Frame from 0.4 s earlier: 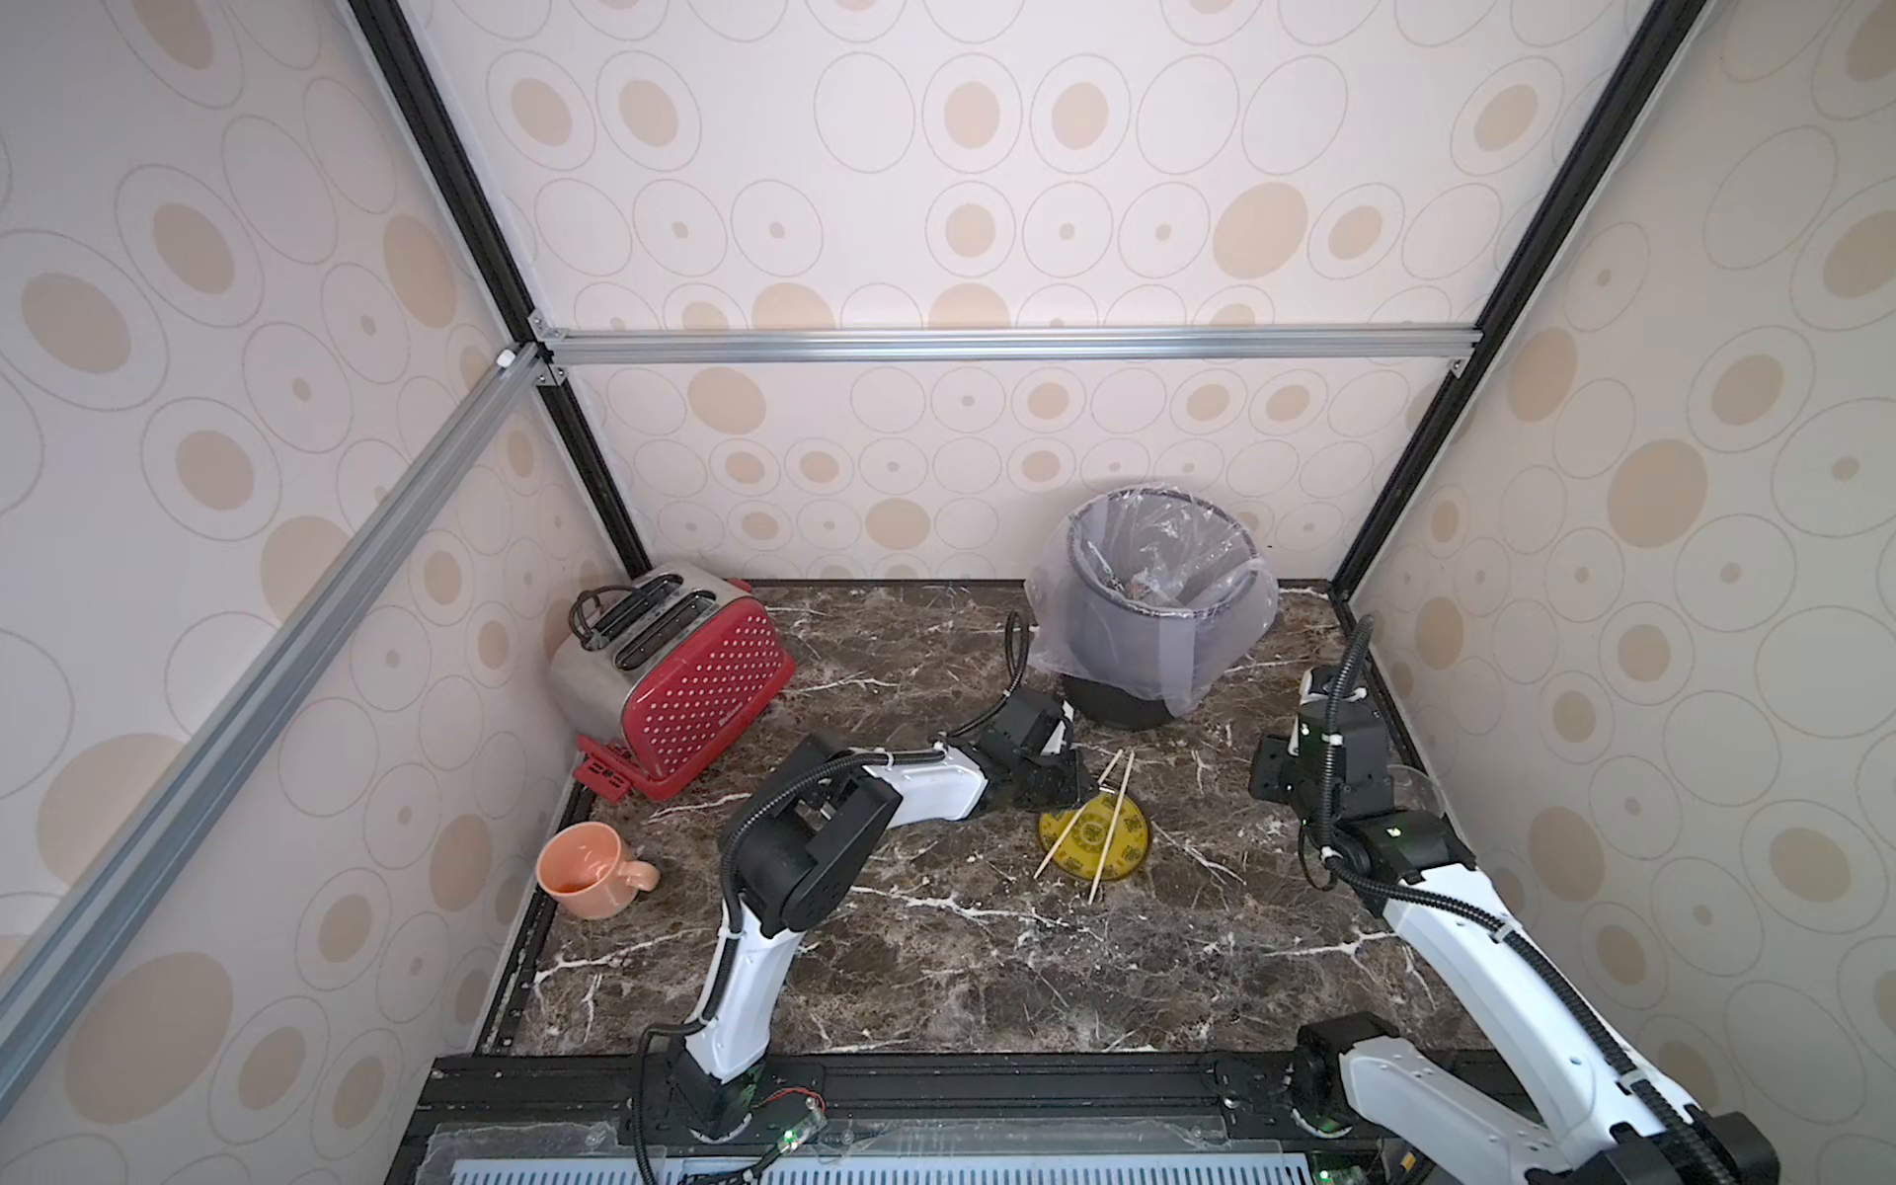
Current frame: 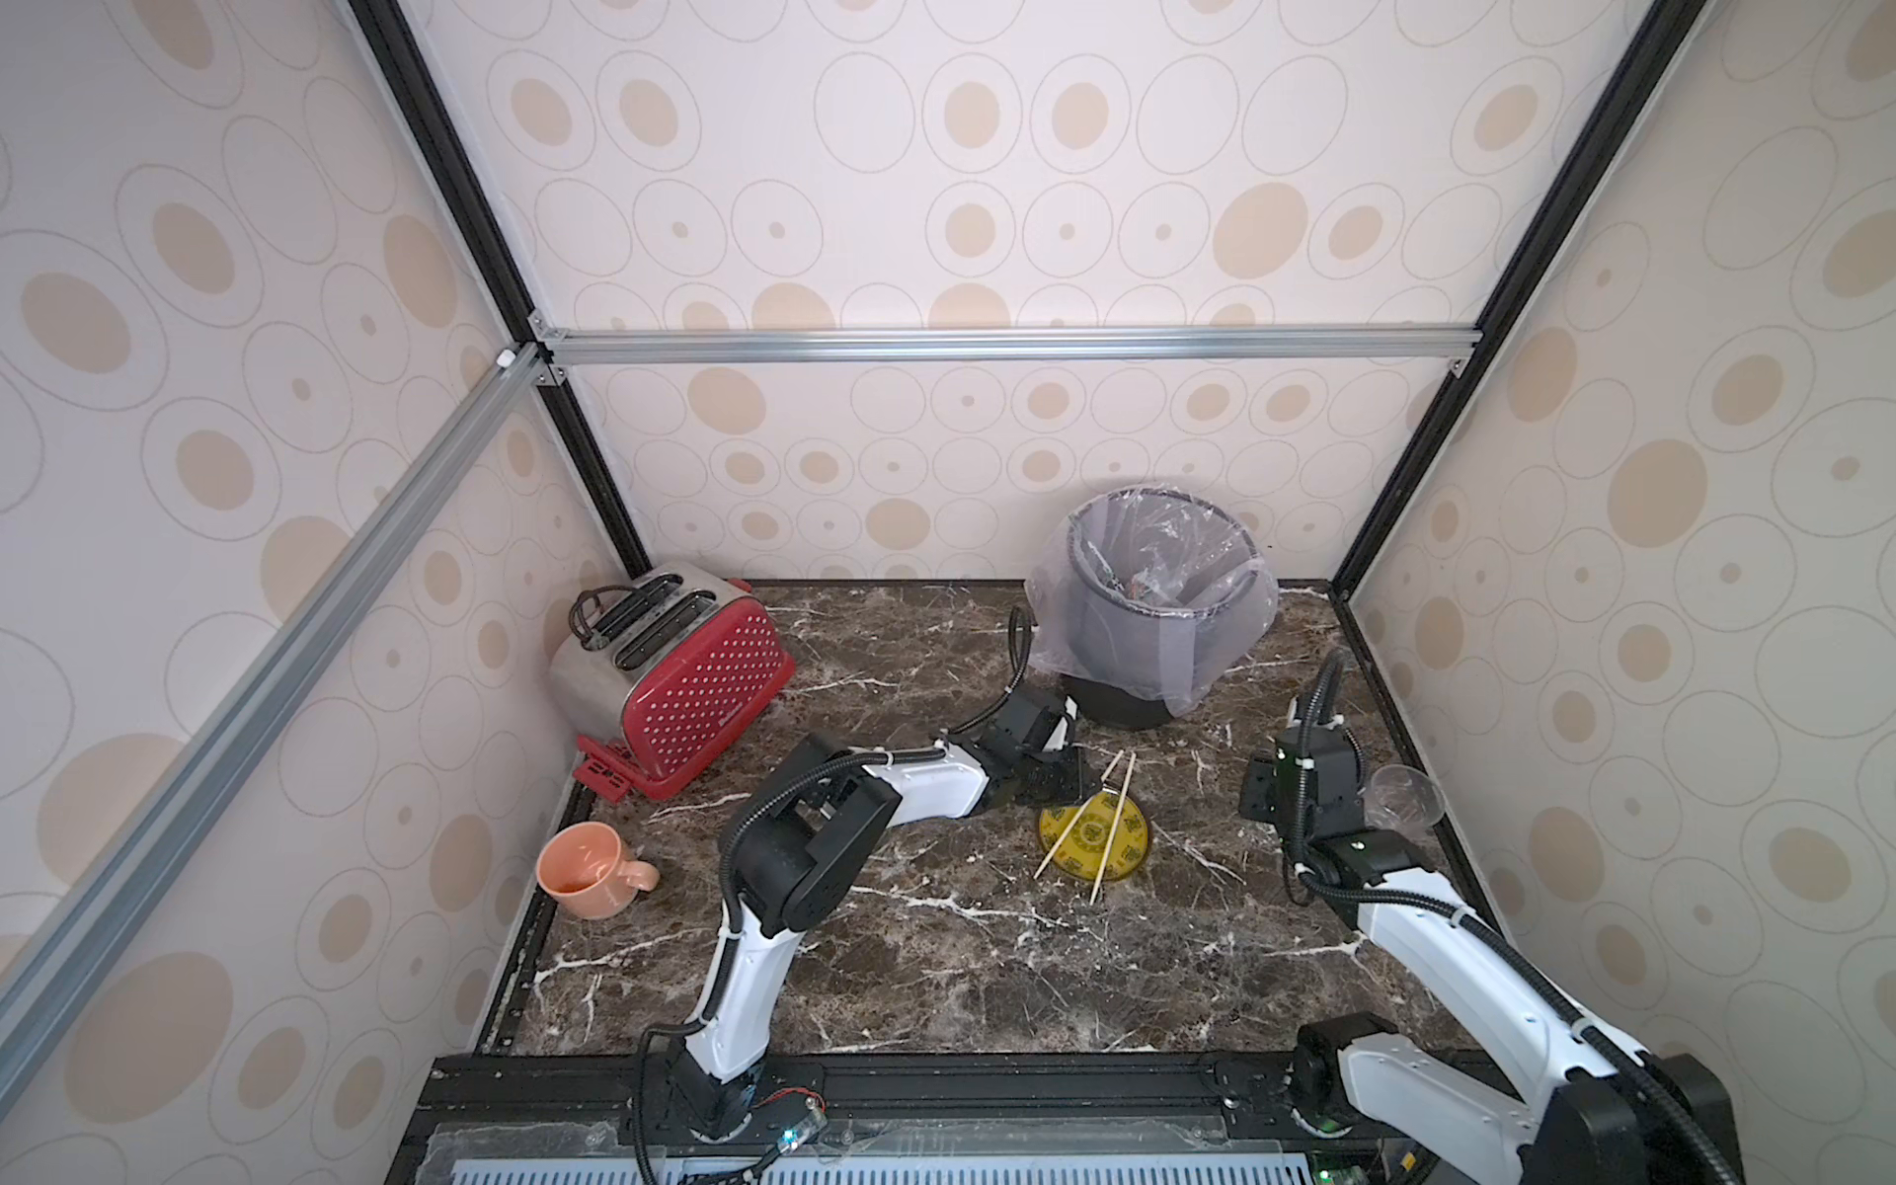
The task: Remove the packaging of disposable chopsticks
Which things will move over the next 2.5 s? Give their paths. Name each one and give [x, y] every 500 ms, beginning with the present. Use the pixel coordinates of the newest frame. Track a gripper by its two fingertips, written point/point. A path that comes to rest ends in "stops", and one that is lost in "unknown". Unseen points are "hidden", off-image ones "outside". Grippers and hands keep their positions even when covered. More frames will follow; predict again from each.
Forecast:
left gripper: [1081, 797]/[1093, 773] [1043, 764]/[1053, 735] [886, 731]/[864, 717] [777, 752]/[733, 748] [767, 761]/[720, 758] [767, 761]/[720, 758]

